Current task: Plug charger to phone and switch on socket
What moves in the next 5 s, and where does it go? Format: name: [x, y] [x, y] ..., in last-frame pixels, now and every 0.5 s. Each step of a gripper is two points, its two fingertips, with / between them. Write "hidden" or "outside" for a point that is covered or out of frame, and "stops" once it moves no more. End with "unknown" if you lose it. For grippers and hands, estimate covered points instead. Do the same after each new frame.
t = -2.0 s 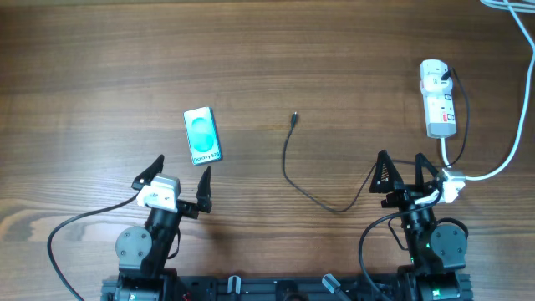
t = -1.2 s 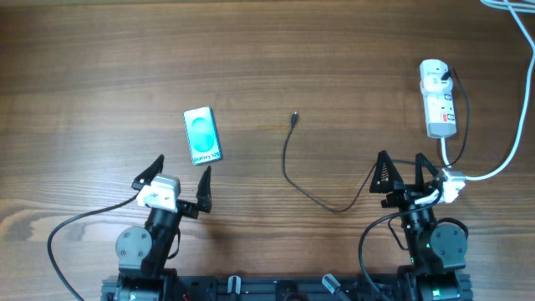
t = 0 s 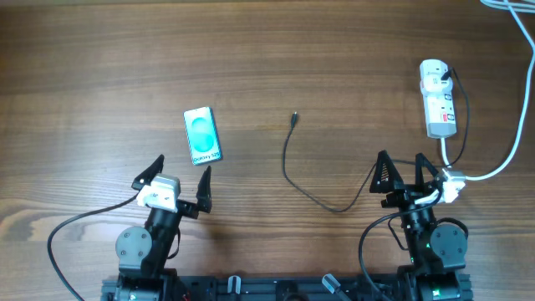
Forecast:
robot's left gripper: [164, 156]/[208, 166] [164, 156]/[208, 166] [164, 156]/[208, 166] [164, 156]/[208, 166] [164, 156]/[208, 166] [164, 156]/[208, 166] [164, 156]/[208, 166] [164, 155]/[207, 165] [164, 156]/[207, 164] [164, 154]/[206, 162] [160, 132]/[204, 137]
robot's right gripper: [383, 152]/[417, 154] [383, 152]/[417, 154] [383, 152]/[417, 154] [383, 152]/[417, 154] [383, 152]/[417, 154] [382, 152]/[417, 154] [382, 152]/[418, 154] [377, 154]/[416, 151] [374, 156]/[413, 150] [373, 152]/[412, 146] [364, 134]/[405, 127]

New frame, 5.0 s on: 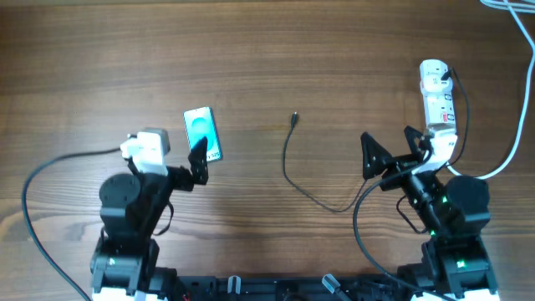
robot's left gripper: [160, 132]/[204, 137] [156, 107]/[201, 105] [166, 97]/[210, 87] [169, 107]/[209, 91] [180, 131]/[217, 118] [185, 145]/[221, 135] [186, 142]/[221, 132] [187, 140]/[217, 132] [189, 140]/[213, 134] [189, 146]/[213, 140] [190, 136]/[213, 130]
robot's right gripper: [364, 134]/[405, 127] [360, 129]/[401, 123] [349, 111]/[389, 113] [342, 107]/[379, 111] stops

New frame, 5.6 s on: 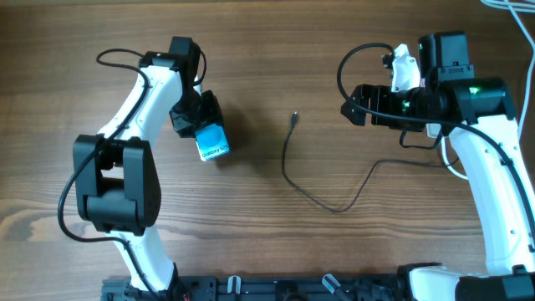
blue-screen Galaxy phone: [208, 133] [225, 127] [242, 119] [257, 110] [260, 103] [260, 99] [260, 99] stops
robot's left gripper: [199, 134]/[220, 125] [213, 134]/[232, 124] [240, 131]/[255, 116] [254, 117]/[259, 92] [258, 115]/[260, 87] stops

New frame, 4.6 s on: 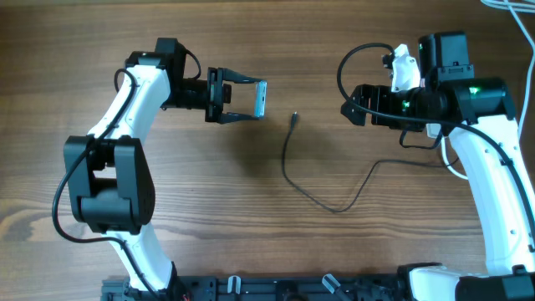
blue-screen Galaxy phone: [260, 100] [258, 105] [254, 114] [249, 111] [244, 108] [238, 105] [245, 106] [250, 107] [250, 105] stops
robot's left gripper: [258, 112]/[260, 84] [258, 114]/[260, 87] [250, 126]/[255, 101] [223, 117]/[229, 91] [231, 117]/[237, 90] [234, 117]/[239, 91] [240, 118]/[245, 92] [247, 119]/[252, 92] [248, 116]/[252, 89] stops
robot's right gripper: [344, 110]/[382, 114] [344, 110]/[382, 114] [344, 109]/[382, 114] [342, 105]/[380, 109] [292, 100]/[323, 99] [267, 103]/[291, 106] [252, 106]/[272, 107] [248, 104]/[260, 105] [250, 103]/[258, 104] [250, 102]/[251, 102] [249, 101]/[250, 101]

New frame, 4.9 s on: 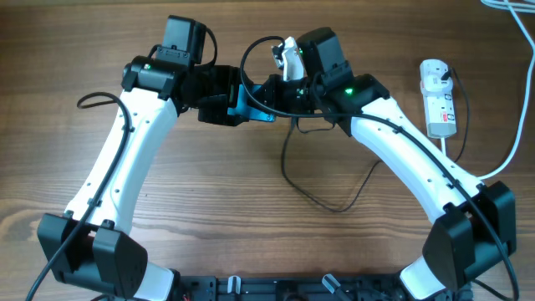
blue-screen Galaxy phone: [248, 102] [247, 102] [275, 95] [292, 79] [282, 49] [268, 40] [263, 38] [260, 33] [247, 57] [227, 100] [221, 78]
robot's left gripper: [248, 115]/[251, 88] [248, 122]/[254, 81] [247, 115]/[261, 71] [243, 95]/[271, 70] [254, 63]/[275, 37] [253, 53]/[261, 32] [253, 43]/[256, 30] [254, 24]/[254, 23] [250, 35]/[250, 34] [217, 83]/[218, 82] [215, 63]/[215, 62]
robot's right gripper: [249, 101]/[250, 101] [247, 101]/[248, 102] [263, 99]/[264, 99] [307, 80]/[308, 80] [299, 41]/[299, 42] [267, 41]/[267, 42] [263, 42]/[263, 43] [263, 33]/[263, 35] [254, 29]/[260, 61] [297, 79]/[322, 91] [299, 98]/[308, 101]

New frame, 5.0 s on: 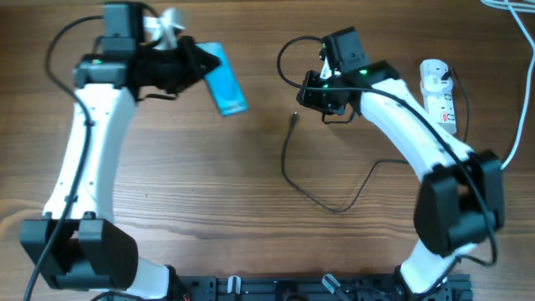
blue-screen Galaxy phone: [221, 78] [194, 79] [194, 80] [194, 81] [198, 79] [207, 73] [210, 66] [209, 61] [210, 59] [212, 60] [215, 61]
black charger cable plug: [294, 120] [294, 120] [288, 117] [282, 114] [271, 114] [253, 118] [236, 119] [231, 120] [227, 118] stops
robot's left gripper: [215, 63]/[215, 62] [189, 66]/[189, 65] [189, 67]/[189, 66] [189, 67]/[189, 66] [189, 67]/[189, 66] [207, 55]/[207, 54] [213, 48]/[213, 48] [212, 43]/[212, 43] [213, 41]/[213, 41] [218, 43]/[218, 43] [218, 43]/[218, 43]
robot's right gripper: [299, 98]/[308, 101] [292, 116]/[298, 118] [291, 116]/[297, 118] [289, 121]/[289, 121] [268, 97]/[268, 97] [254, 124]/[254, 124] [236, 123]/[236, 123] [232, 125]/[232, 125] stops

